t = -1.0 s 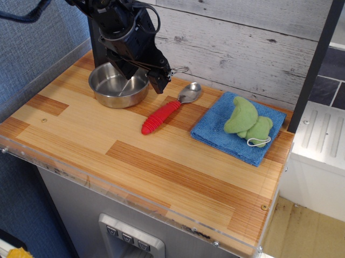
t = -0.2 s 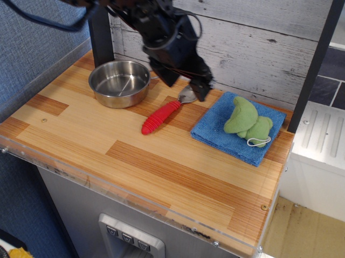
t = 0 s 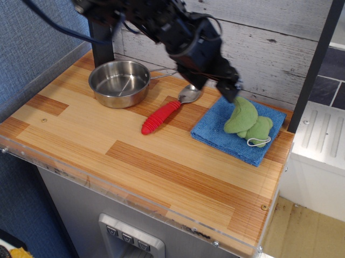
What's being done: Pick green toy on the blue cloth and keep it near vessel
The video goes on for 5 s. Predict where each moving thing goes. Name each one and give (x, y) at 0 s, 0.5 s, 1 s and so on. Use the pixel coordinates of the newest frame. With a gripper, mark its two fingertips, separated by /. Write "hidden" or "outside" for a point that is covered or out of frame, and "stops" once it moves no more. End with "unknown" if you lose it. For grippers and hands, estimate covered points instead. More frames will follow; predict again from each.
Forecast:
green plush toy: (249, 122) (249, 123) (252, 126) (253, 126) (234, 106) (158, 100) (100, 104) (69, 105) (58, 114) (59, 112) (60, 111)
black robot gripper: (199, 89)/(231, 102) (233, 105)/(262, 117) (243, 116)/(263, 125) (248, 117)/(263, 125) (230, 96)/(244, 103) (154, 90)/(168, 97) (98, 96)/(111, 103) (67, 99)/(80, 105) (57, 108)/(68, 114) (52, 103)/(78, 114) (50, 96)/(80, 112)

